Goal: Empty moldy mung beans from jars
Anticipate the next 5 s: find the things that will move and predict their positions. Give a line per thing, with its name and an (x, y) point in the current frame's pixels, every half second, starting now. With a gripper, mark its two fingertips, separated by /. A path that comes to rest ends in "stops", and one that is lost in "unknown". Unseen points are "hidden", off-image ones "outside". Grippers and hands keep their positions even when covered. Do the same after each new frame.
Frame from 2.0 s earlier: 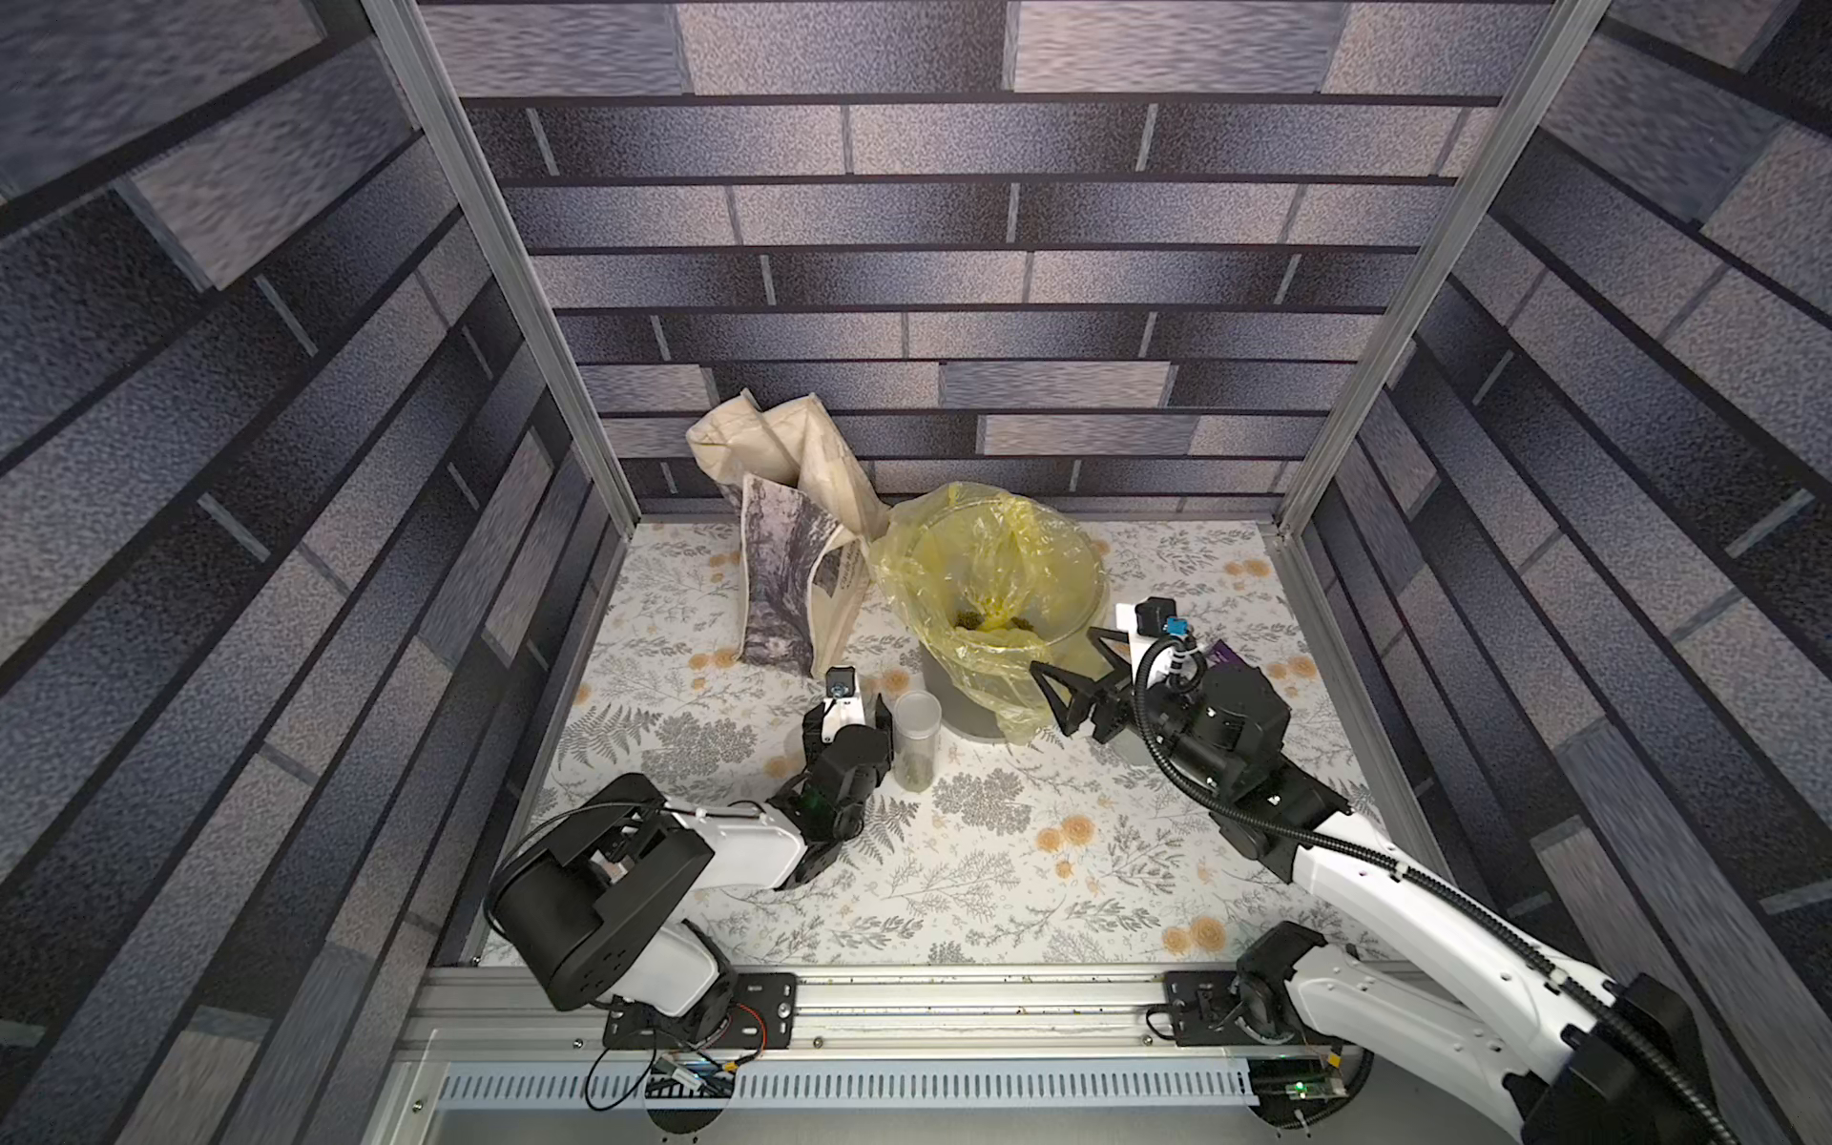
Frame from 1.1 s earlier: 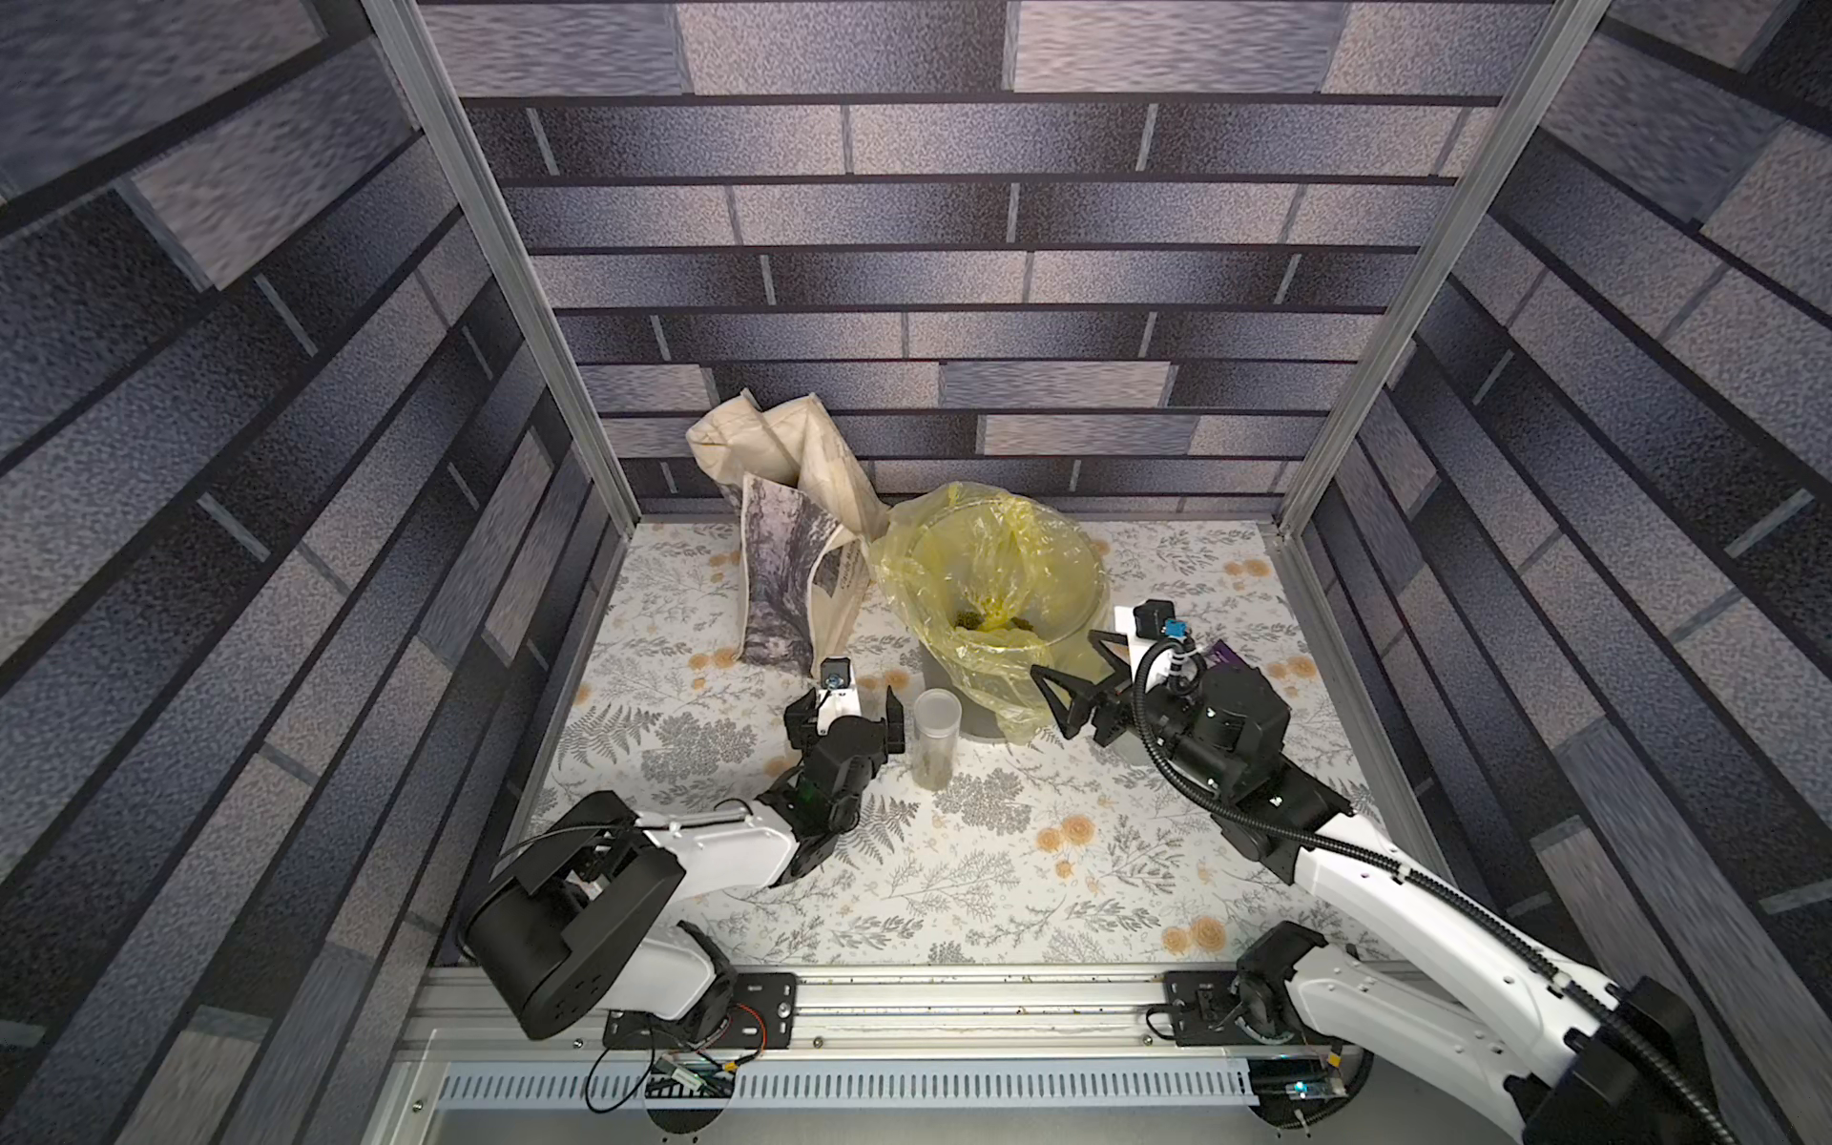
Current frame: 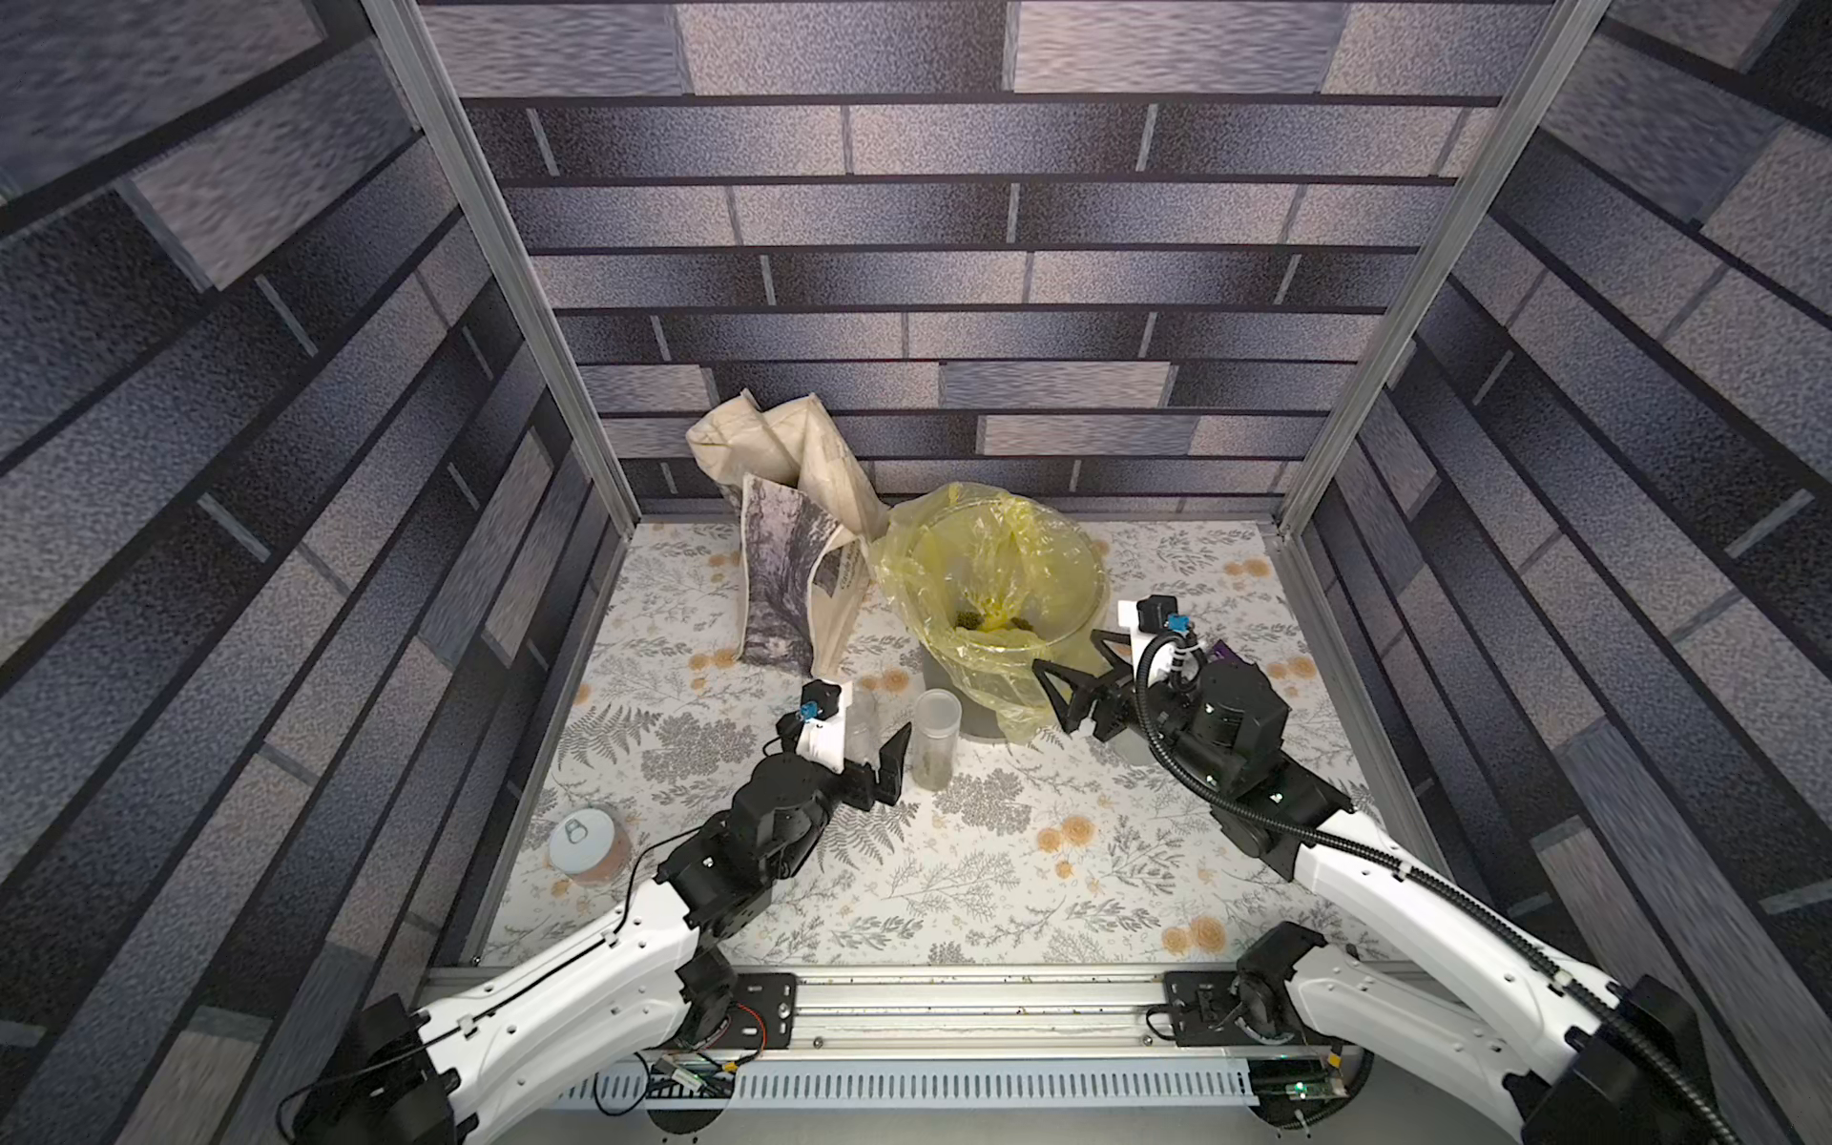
clear plastic jar of mung beans: (933, 739) (933, 739) (933, 739) (933, 739) (933, 739) (933, 739) (928, 739) (920, 739) (914, 719) (919, 692) (934, 673)
translucent white jar lid: (936, 707) (936, 707) (936, 707) (936, 707) (936, 707) (936, 707) (928, 706) (914, 702) (905, 675) (905, 643) (917, 621)
robot's left gripper: (838, 705)/(910, 729) (887, 710)/(954, 748) (911, 699)/(976, 738) (920, 700)/(976, 734) (923, 697)/(971, 724) (926, 697)/(964, 718) (918, 697)/(955, 716) (903, 697)/(942, 716) (899, 666)/(940, 686) (904, 635)/(946, 659) (923, 615)/(964, 642)
robot's right gripper: (1036, 662)/(1092, 635) (1035, 664)/(1088, 637) (1034, 669)/(1085, 641) (1035, 669)/(1085, 643) (1037, 671)/(1081, 647) (1039, 673)/(1085, 647) (1037, 680)/(1089, 651) (1028, 695)/(1073, 657) (1018, 716)/(1048, 669) (1021, 717)/(1044, 666) (1021, 703)/(1038, 647)

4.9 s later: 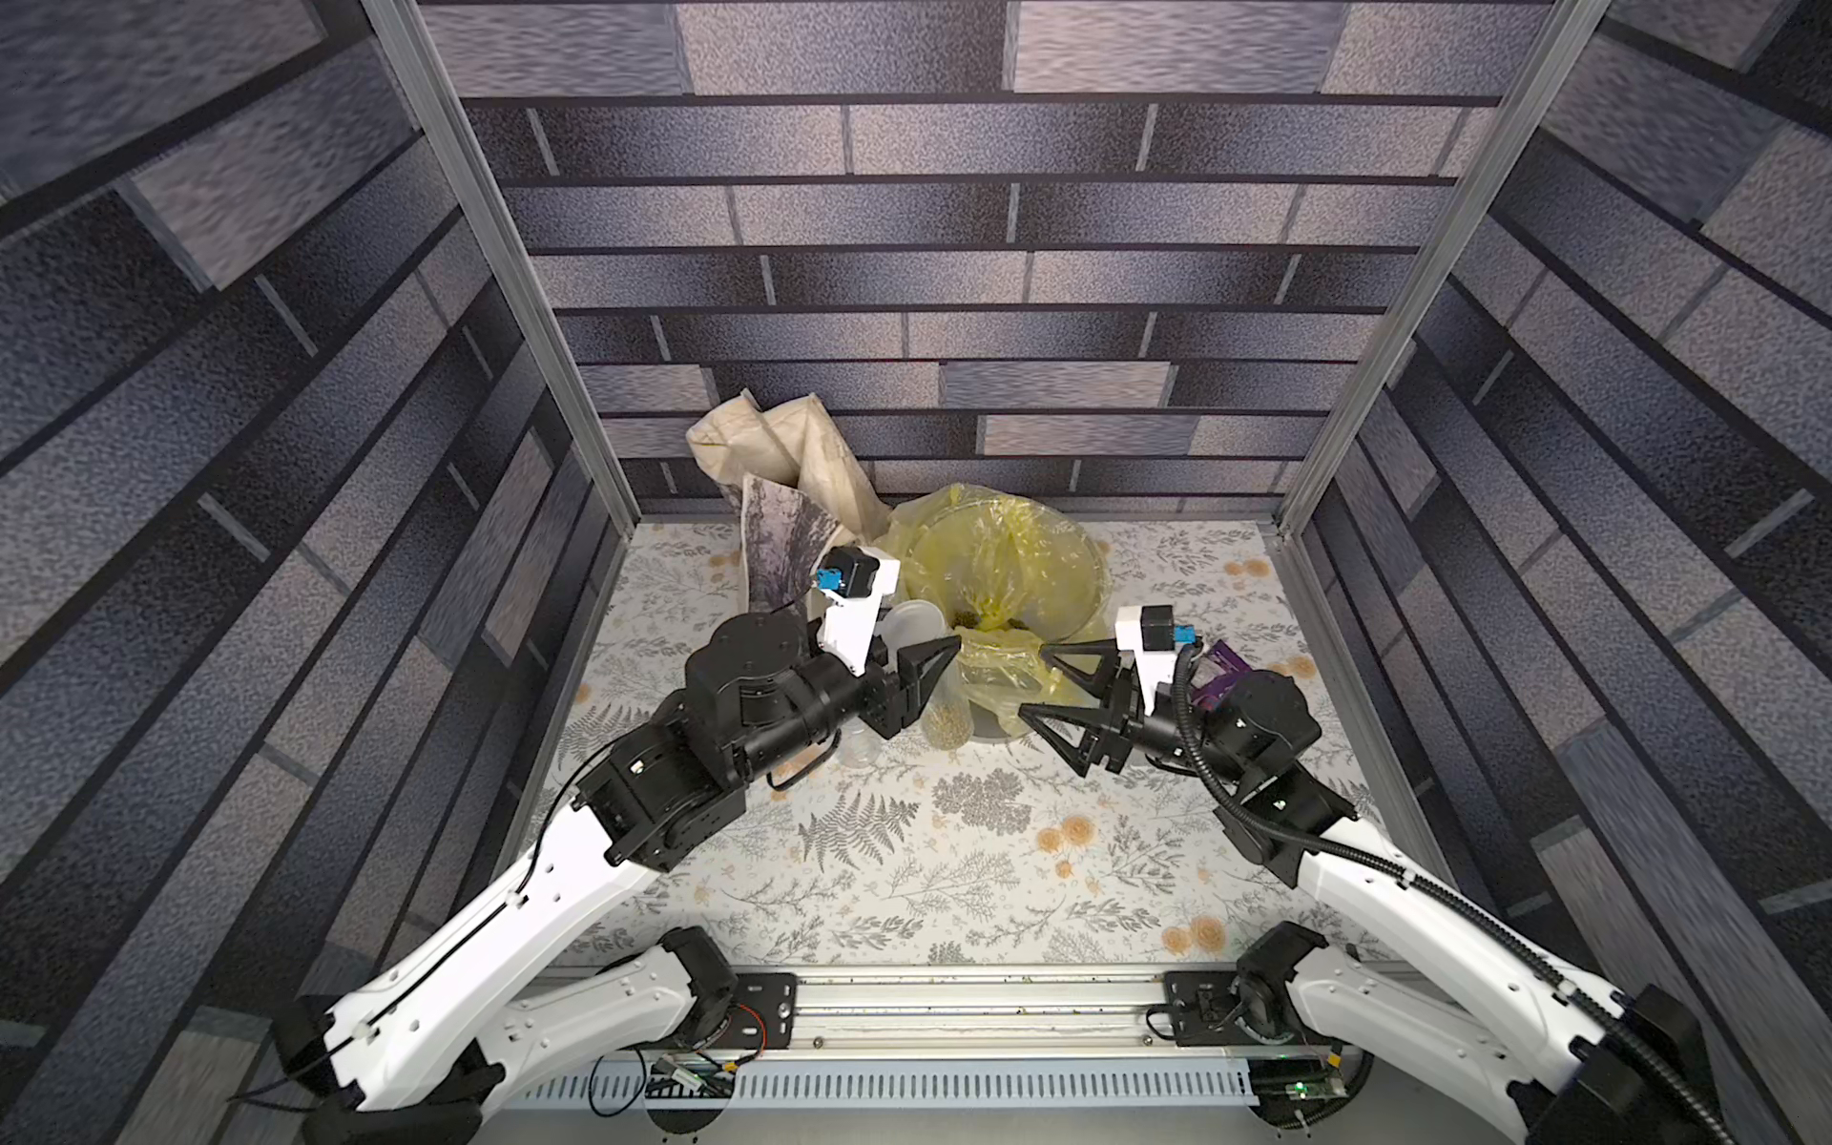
clear plastic jar of mung beans: (930, 676) (950, 661) (982, 656) (1013, 630) (1022, 615) (1030, 601) (1033, 601) (1037, 604) (1040, 604) (1044, 602) (1059, 594)
translucent white jar lid: (913, 624) (933, 610) (967, 598) (996, 567) (1005, 555) (1019, 535) (1022, 535) (1025, 538) (1029, 540) stops
robot's left gripper: (917, 616)/(959, 643) (938, 601)/(978, 631) (975, 591)/(1013, 620) (1007, 560)/(1044, 591) (1019, 550)/(1056, 581) (1011, 533)/(1070, 578) (979, 520)/(1046, 572) (989, 522)/(1042, 559) (1009, 514)/(1052, 544) stops
robot's right gripper: (1023, 707)/(1041, 651) (1020, 698)/(1039, 640) (1011, 699)/(1023, 635) (1005, 698)/(1006, 631) (1006, 680)/(1006, 635) (1008, 667)/(1010, 629) (1011, 666)/(1016, 632) (1013, 670)/(1017, 636) (1014, 672)/(1018, 637) (1016, 674)/(1020, 638) (1022, 653)/(1041, 623)

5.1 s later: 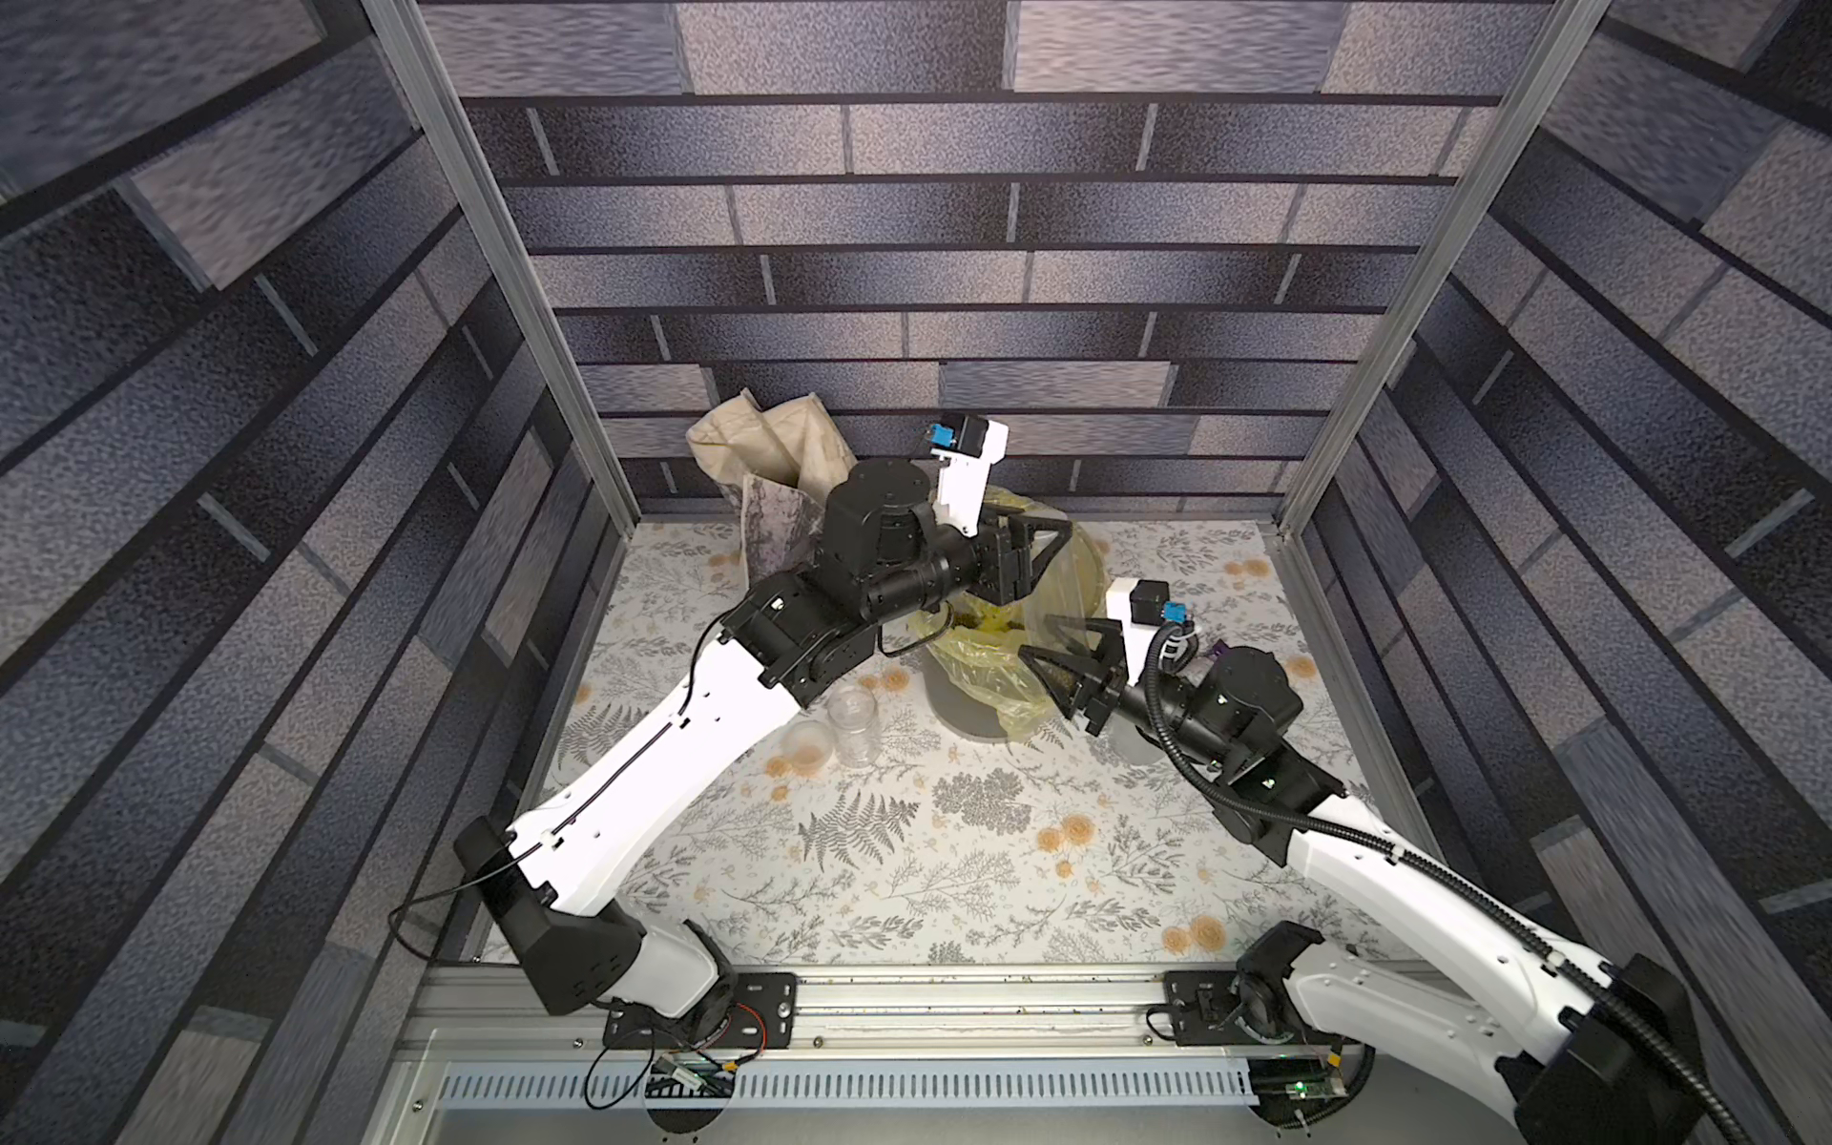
translucent white jar lid: (1042, 532) (1048, 527) (1033, 532) (1008, 555) (1011, 555) (1026, 550) (1046, 536) (1057, 524) stops
robot's left gripper: (1022, 515)/(1064, 527) (1012, 514)/(1069, 522) (997, 525)/(1062, 548) (994, 533)/(1047, 573) (996, 531)/(1048, 564) (1017, 528)/(1054, 546) (1038, 515)/(1078, 529) (1045, 504)/(1089, 512) (1054, 494)/(1101, 501) (1052, 499)/(1099, 505) (1040, 509)/(1085, 510)
robot's right gripper: (1025, 646)/(1048, 619) (1031, 632)/(1063, 610) (1020, 655)/(1042, 627) (1004, 687)/(1013, 652) (1003, 690)/(1011, 655) (1009, 682)/(1023, 649) (1026, 654)/(1051, 626) (1042, 632)/(1076, 610) (1059, 618)/(1098, 598) (1058, 623)/(1096, 603) (1054, 632)/(1091, 611)

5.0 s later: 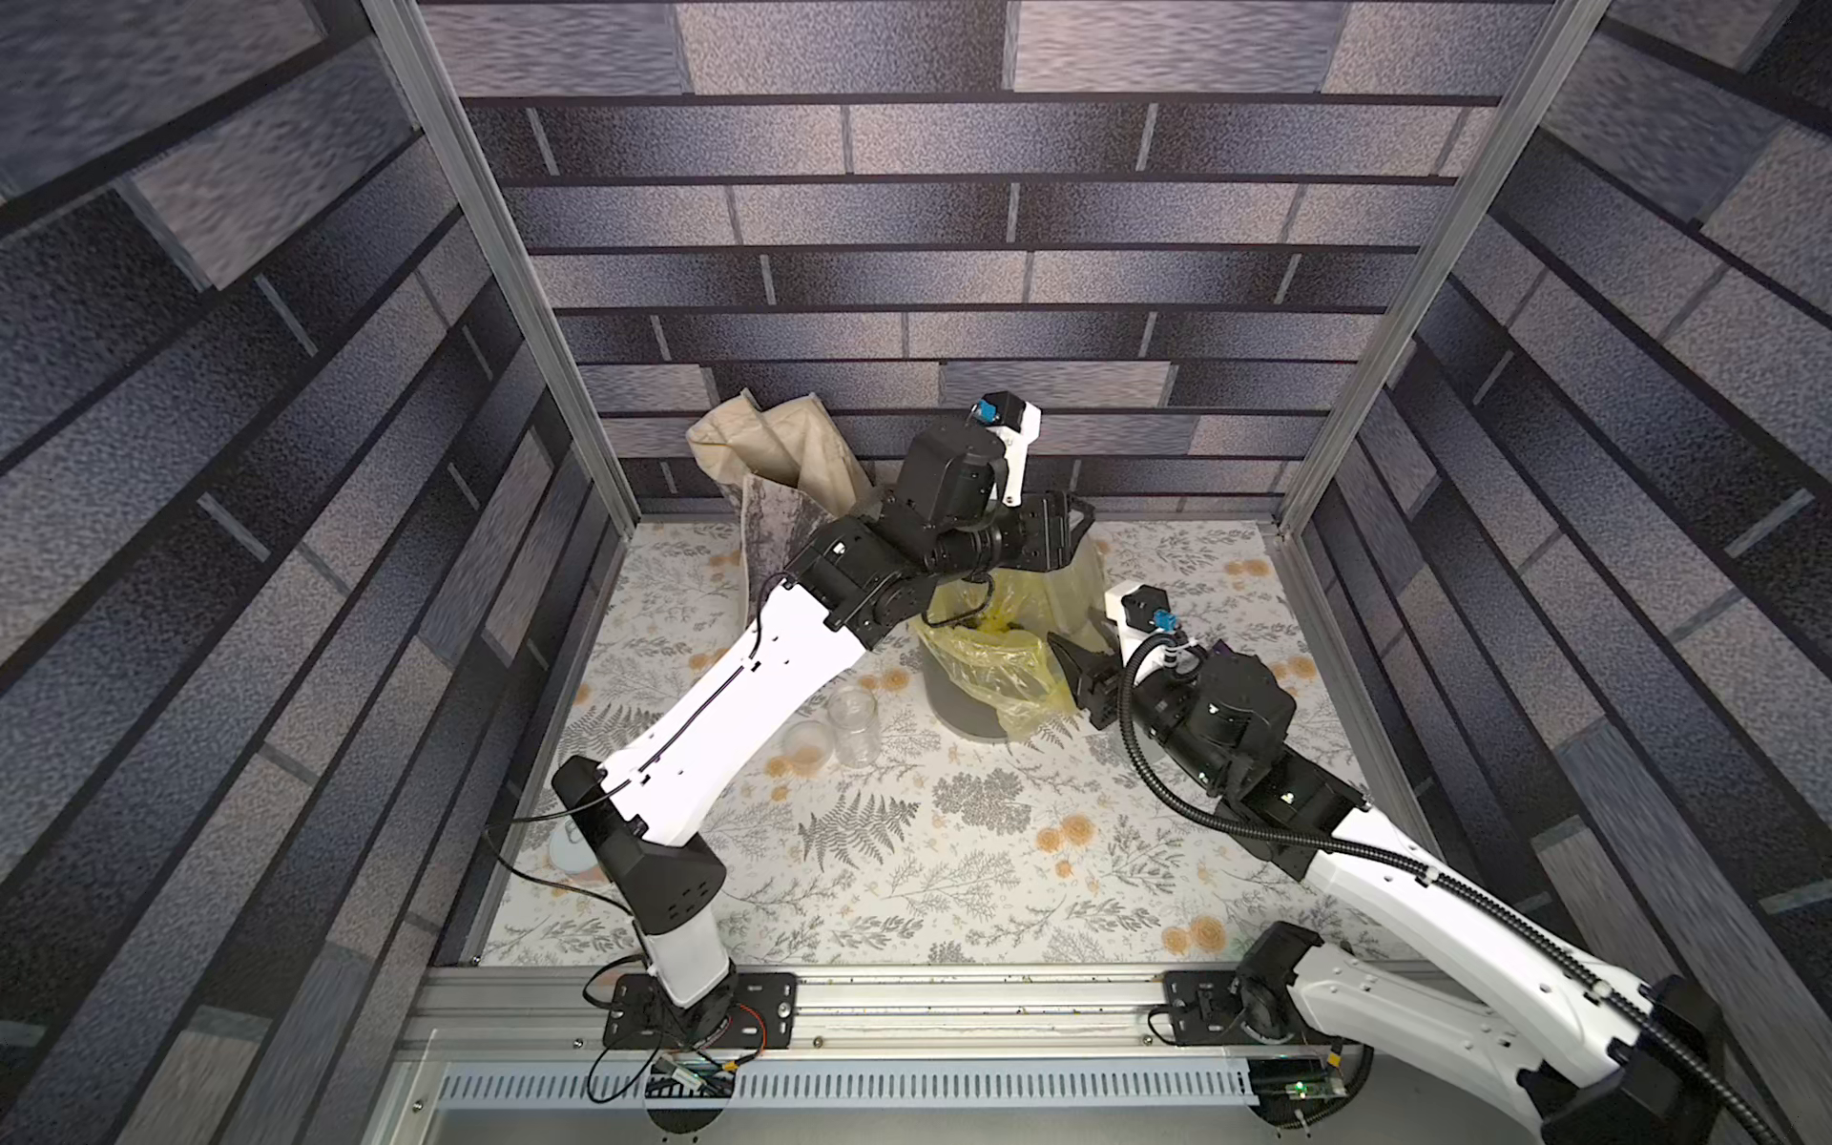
translucent white jar lid: (1062, 521) (1053, 527) (1050, 515) (1081, 497) (1090, 493) (1068, 510) (1069, 512) (1077, 513) (1083, 515) (1091, 510) (1102, 501)
robot's left gripper: (1040, 509)/(1085, 510) (1029, 513)/(1073, 510) (1027, 495)/(1072, 490) (993, 478)/(1048, 468) (977, 492)/(1031, 480) (1036, 482)/(1074, 498) (1036, 492)/(1073, 517) (1043, 489)/(1081, 511) (1066, 490)/(1105, 511) (1088, 488)/(1121, 505) (1088, 481)/(1132, 492)
robot's right gripper: (1054, 632)/(1091, 611) (1052, 635)/(1089, 613) (1055, 617)/(1094, 597) (1071, 606)/(1113, 589) (1080, 600)/(1121, 585) (1052, 634)/(1082, 608) (1054, 638)/(1081, 614) (1059, 640)/(1086, 615) (1058, 646)/(1086, 621) (1067, 642)/(1095, 619) (1080, 627)/(1114, 605)

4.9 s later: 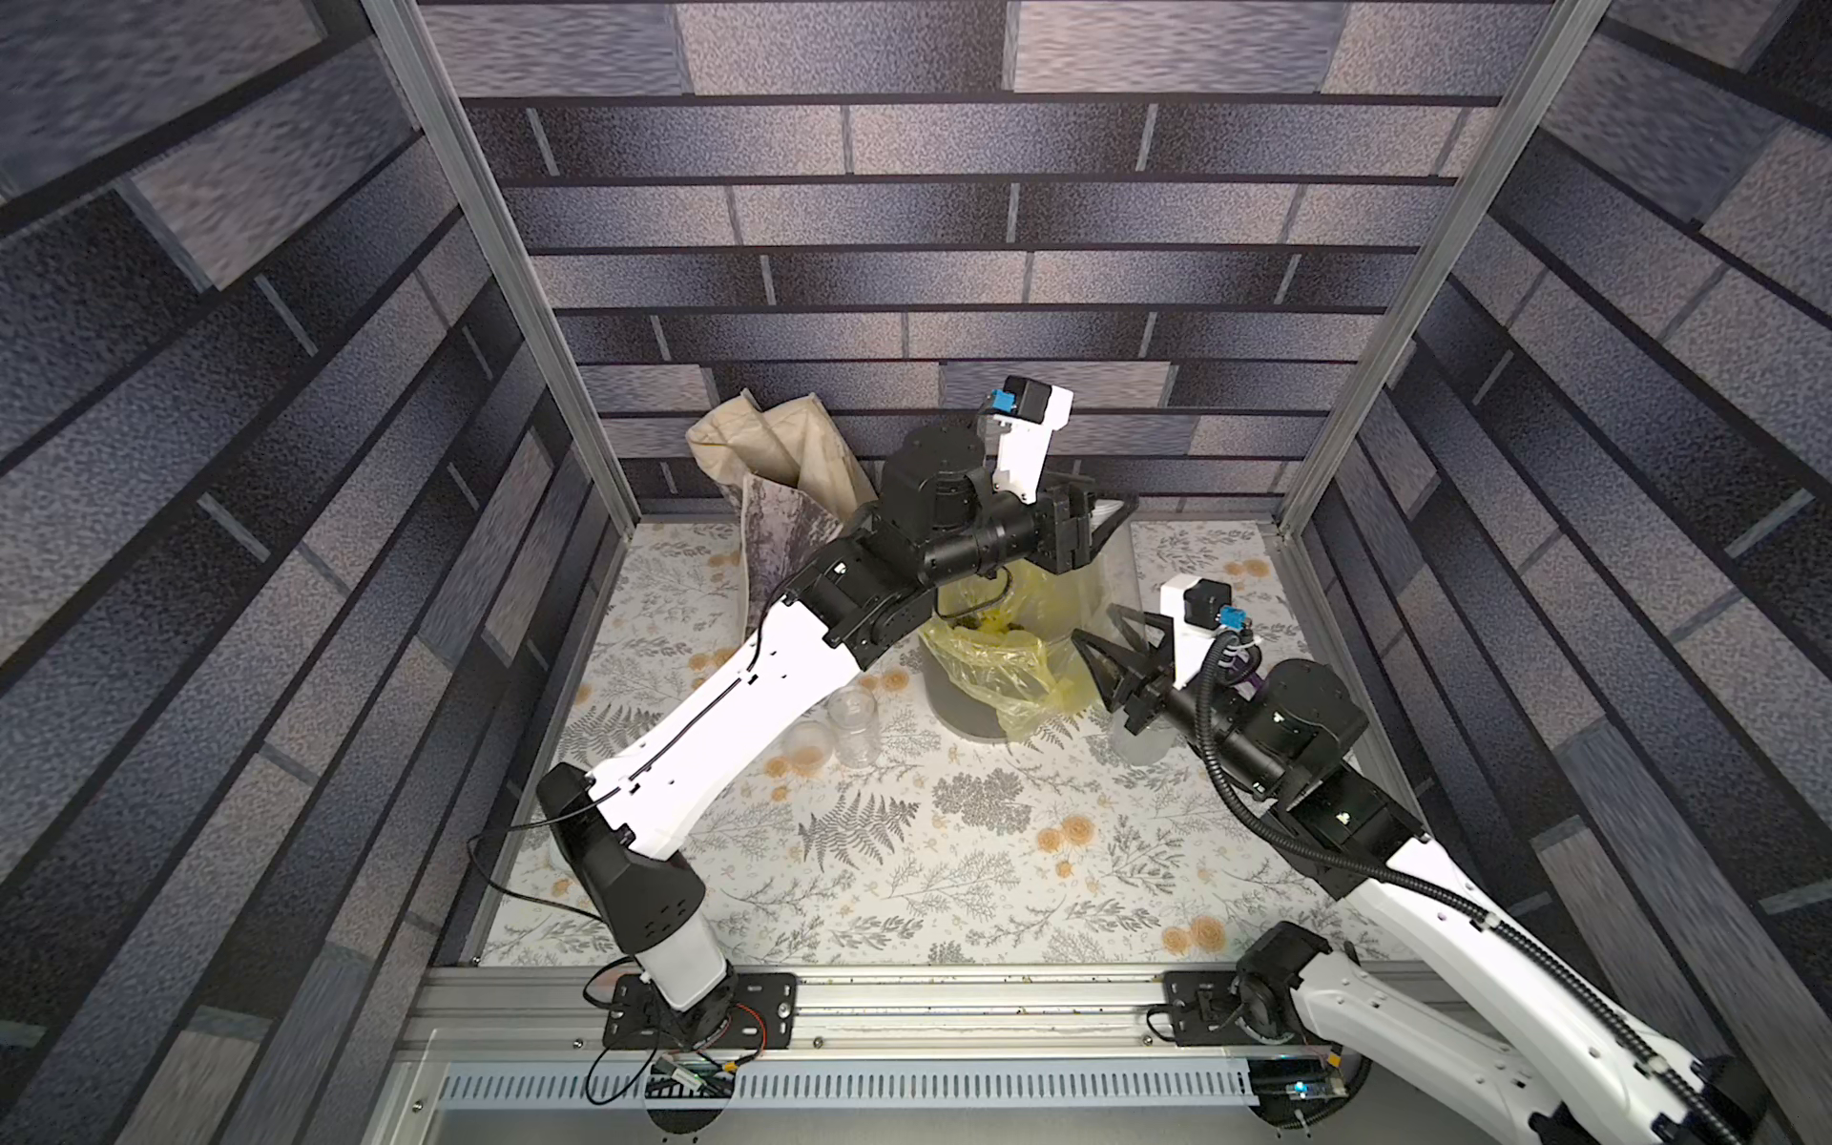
robot's left gripper: (1090, 483)/(1131, 496) (1101, 443)/(1151, 447) (1084, 449)/(1147, 452) (1092, 459)/(1178, 474) (1103, 462)/(1194, 488) (1093, 461)/(1185, 498) (1094, 472)/(1188, 521) (1070, 483)/(1167, 541) (1002, 505)/(1097, 570) (859, 557)/(951, 614) (850, 547)/(938, 596)
robot's right gripper: (1077, 632)/(1109, 609) (1096, 586)/(1137, 569) (1105, 580)/(1149, 565) (1096, 586)/(1137, 570) (1096, 594)/(1136, 578) (1097, 600)/(1137, 584) (1097, 605)/(1136, 589) (1100, 608)/(1140, 592) (1100, 609)/(1139, 592) (1078, 611)/(1116, 595) (1069, 609)/(1105, 591)

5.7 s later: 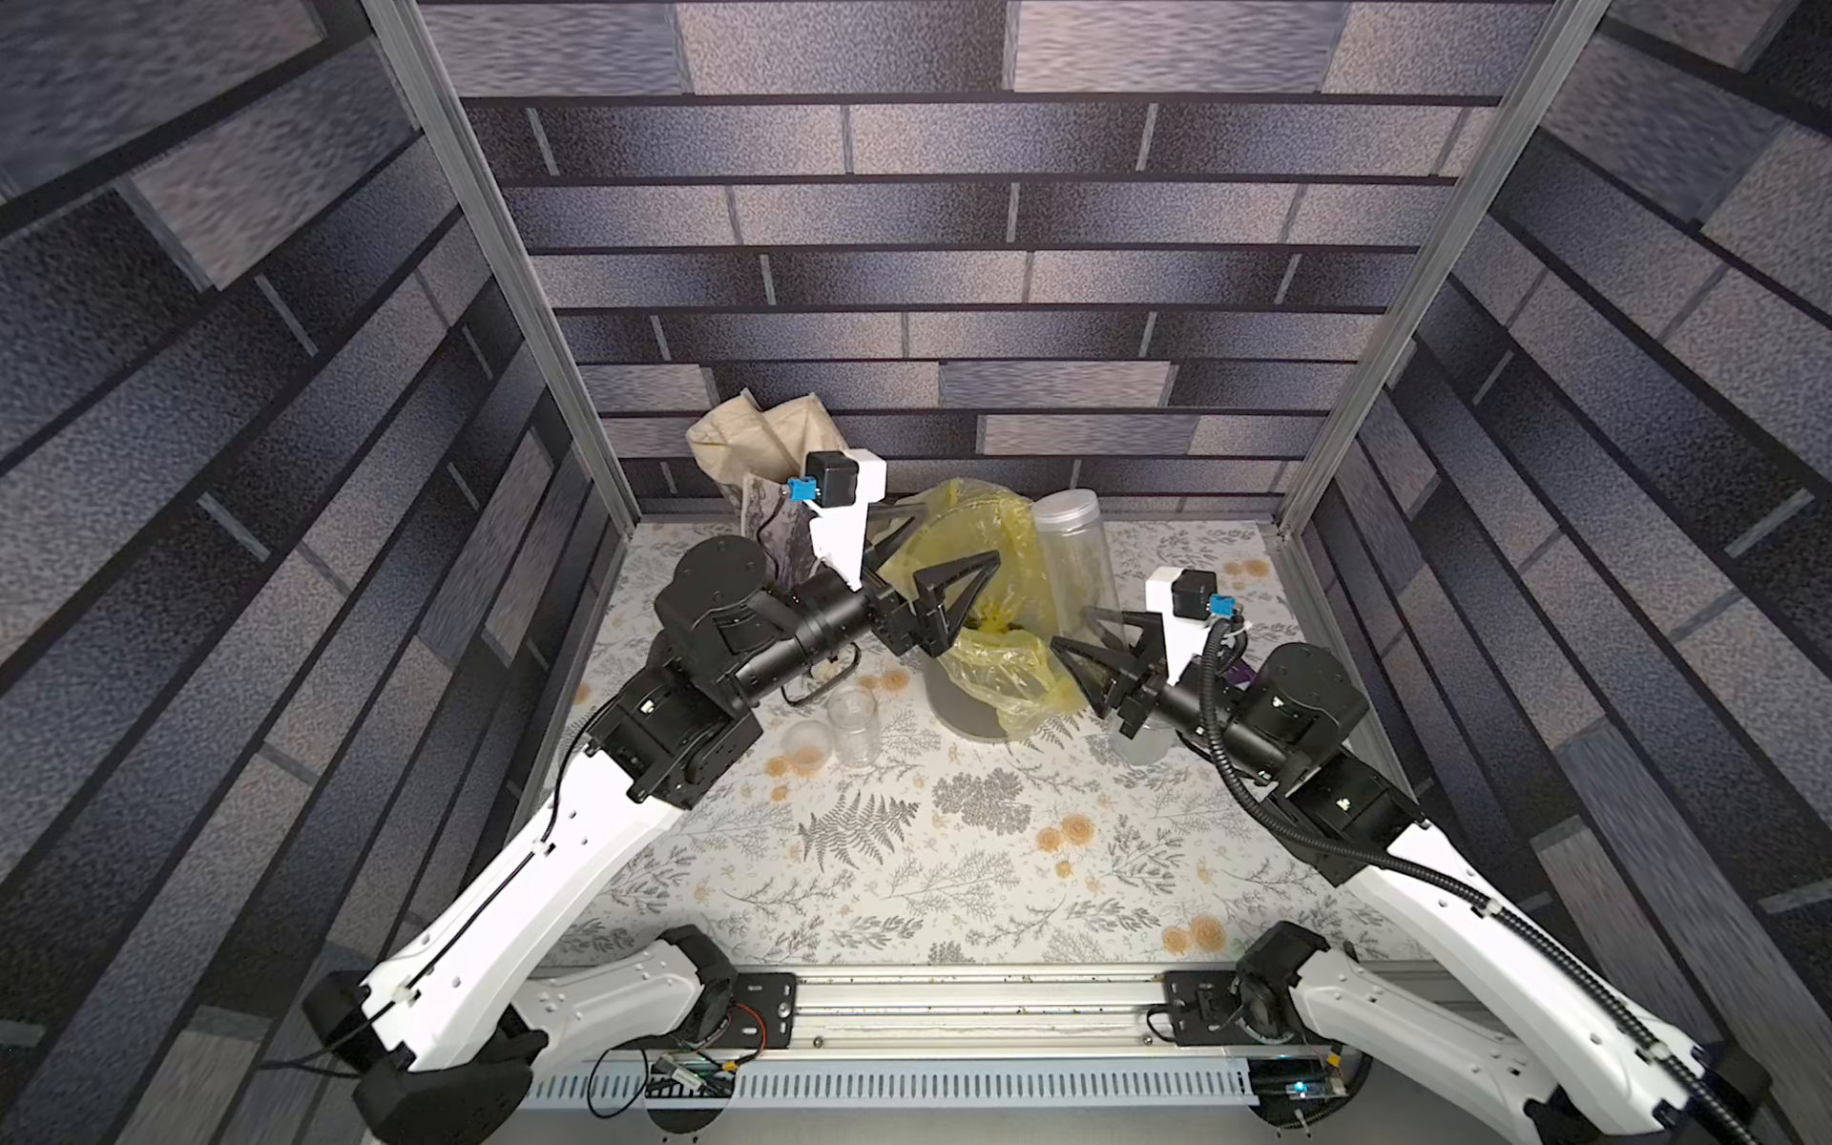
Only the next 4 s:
robot's left gripper: (929, 512)/(998, 559) (957, 502)/(1024, 547) (972, 489)/(1038, 533) (987, 486)/(1052, 530) (1004, 481)/(1067, 526) (1024, 481)/(1079, 522) (1028, 483)/(1083, 522) (1040, 489)/(1086, 523) (1024, 485)/(1074, 514)

